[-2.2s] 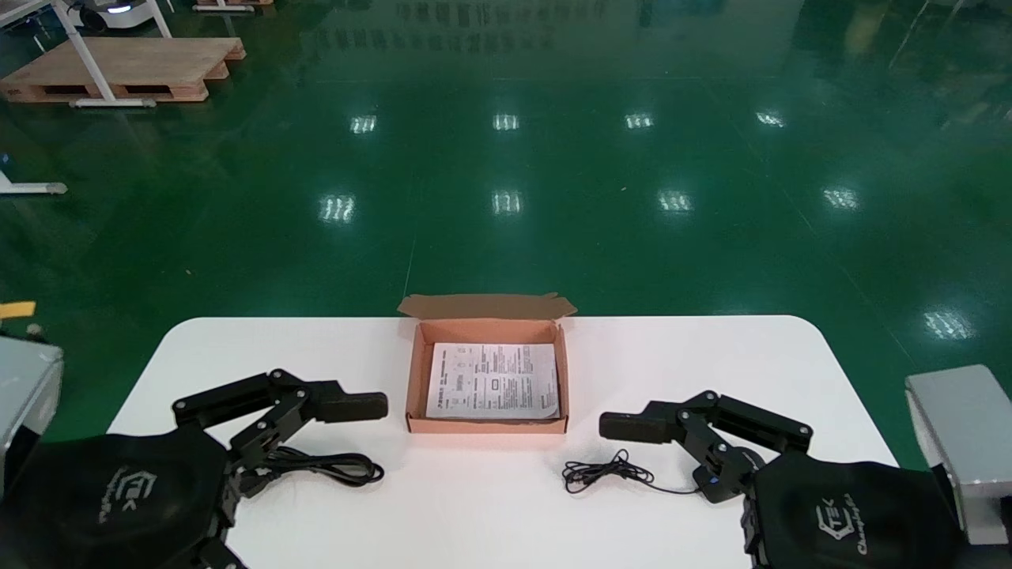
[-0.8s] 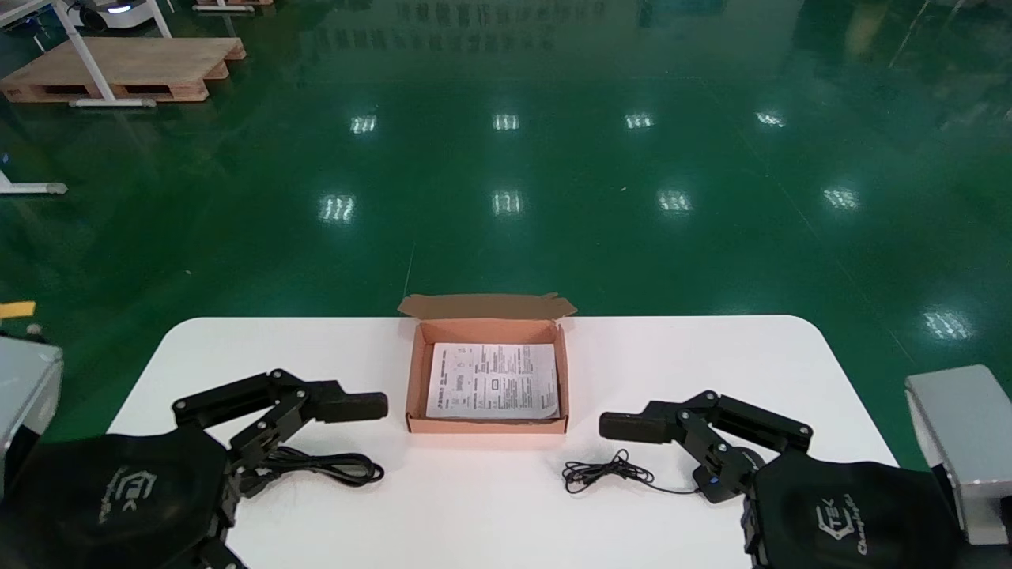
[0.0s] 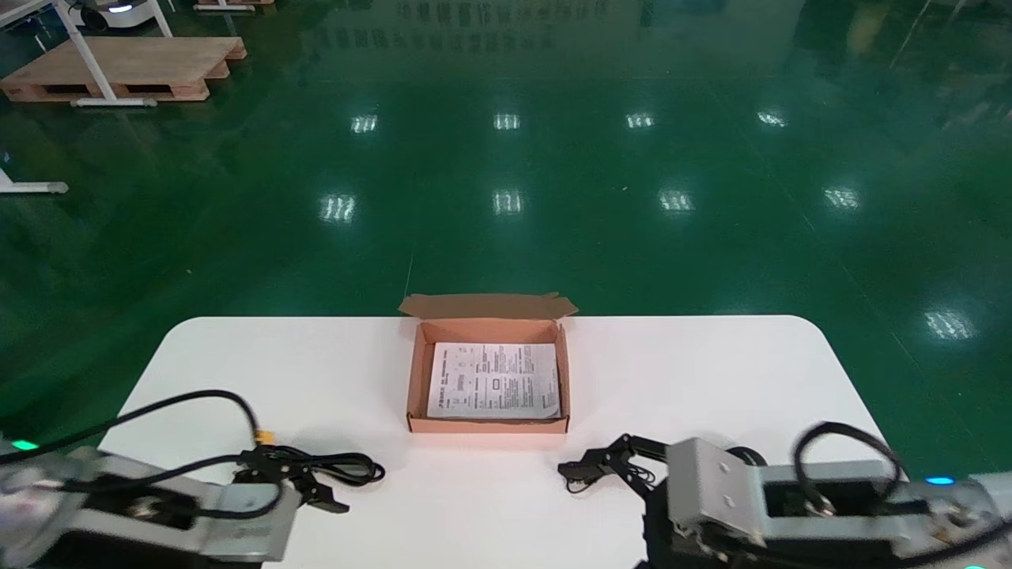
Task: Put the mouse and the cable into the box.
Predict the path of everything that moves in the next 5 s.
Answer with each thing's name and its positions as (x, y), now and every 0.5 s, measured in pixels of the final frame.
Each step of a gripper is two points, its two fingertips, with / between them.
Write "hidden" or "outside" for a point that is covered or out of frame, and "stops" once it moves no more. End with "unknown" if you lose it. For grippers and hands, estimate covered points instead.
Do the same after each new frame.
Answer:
black coiled power cable: (310, 471) (310, 471) (310, 471) (310, 471) (310, 471) (310, 471) (310, 471) (310, 471) (310, 470) (310, 469) (326, 450)
robot's left gripper: outside/(338, 521) outside/(327, 493) (327, 514)/(347, 449) (309, 496)/(328, 437) (303, 496)/(322, 437) (303, 495)/(322, 436) (303, 495)/(322, 436) (304, 495)/(322, 437) (307, 489)/(322, 443) (314, 478)/(321, 455) (315, 463)/(317, 454)
robot's right gripper: outside/(578, 484) outside/(570, 483) outside/(579, 498) outside/(598, 504) (586, 556)/(597, 482) (585, 510)/(595, 449) (597, 500)/(604, 441) (600, 499)/(606, 442) (597, 493)/(603, 448) (596, 481)/(598, 459) (605, 462)/(606, 454)

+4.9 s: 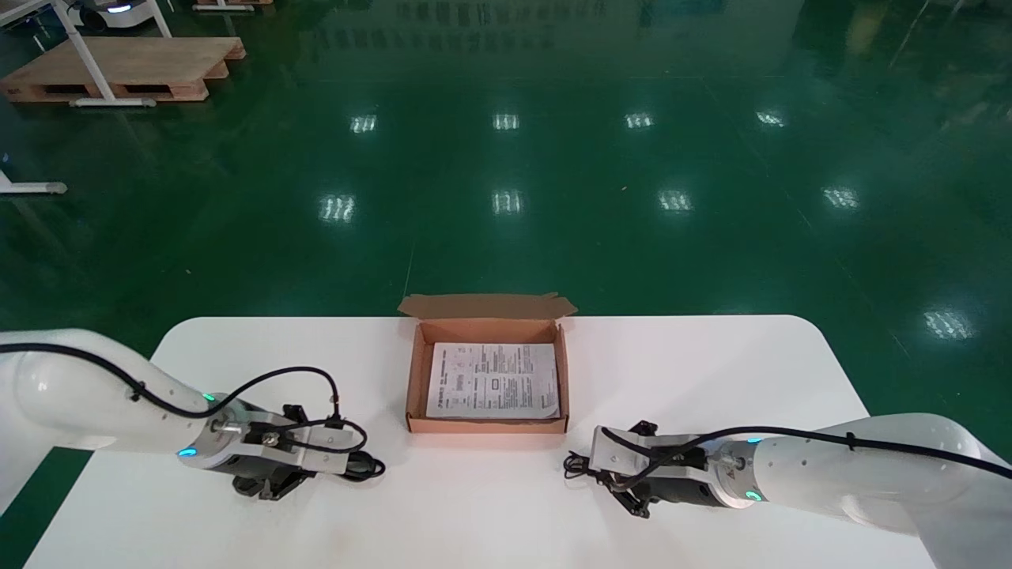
black coiled power cable: (310, 468) (390, 379) (446, 321) (478, 323) (504, 341) (501, 354) (505, 376) stops
black wired mouse: hidden hidden (730, 293) (743, 293) (730, 236) (732, 251) (707, 305) (761, 262) (598, 322) (485, 351) (465, 379)
robot's left gripper: (315, 470)/(318, 460) (351, 391)/(353, 384) (465, 318)/(466, 311) (480, 326)/(481, 319) (497, 340)/(499, 334) (491, 349)/(493, 343) (489, 352)/(494, 340) (424, 306)/(432, 277) (277, 260)/(281, 212) stops
robot's right gripper: (598, 471)/(599, 462) (676, 339)/(679, 332) (734, 197)/(738, 191) (732, 199)/(737, 192) (732, 198)/(737, 192) (733, 199)/(737, 192) (733, 199)/(737, 192) (723, 206)/(727, 199) (603, 219)/(607, 211) (466, 275)/(468, 267) (460, 323)/(462, 316)

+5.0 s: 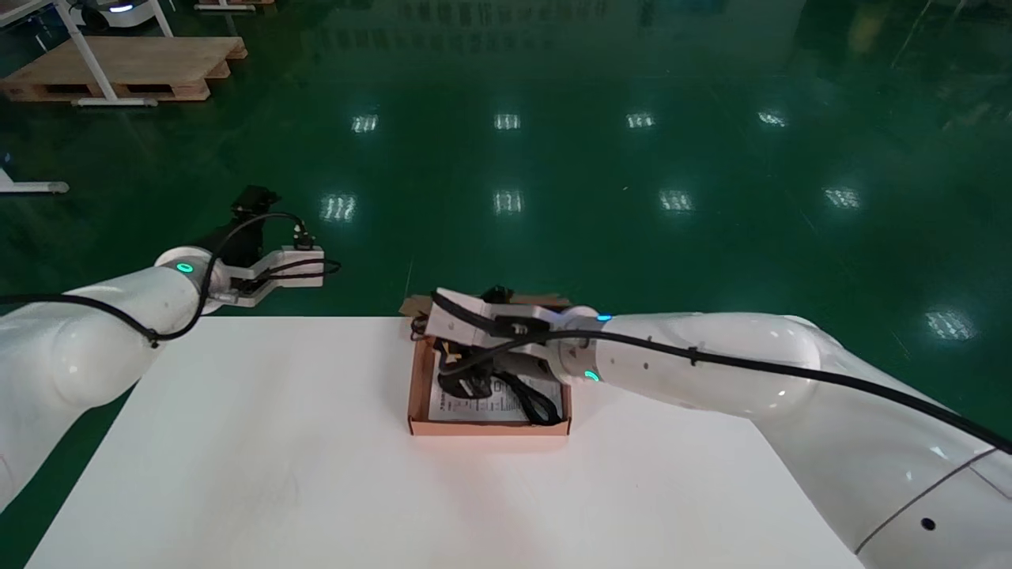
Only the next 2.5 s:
robot's left gripper: (270, 261)/(275, 210) (270, 261)/(274, 209) (282, 290)/(281, 238) (339, 368)/(321, 317) (395, 399)/(367, 347) (415, 427)/(390, 356)
robot's right gripper: (460, 323)/(462, 316) (486, 340)/(488, 332) (485, 355)/(492, 337) (485, 403)/(506, 364) (497, 432)/(529, 376) (536, 471)/(563, 390)

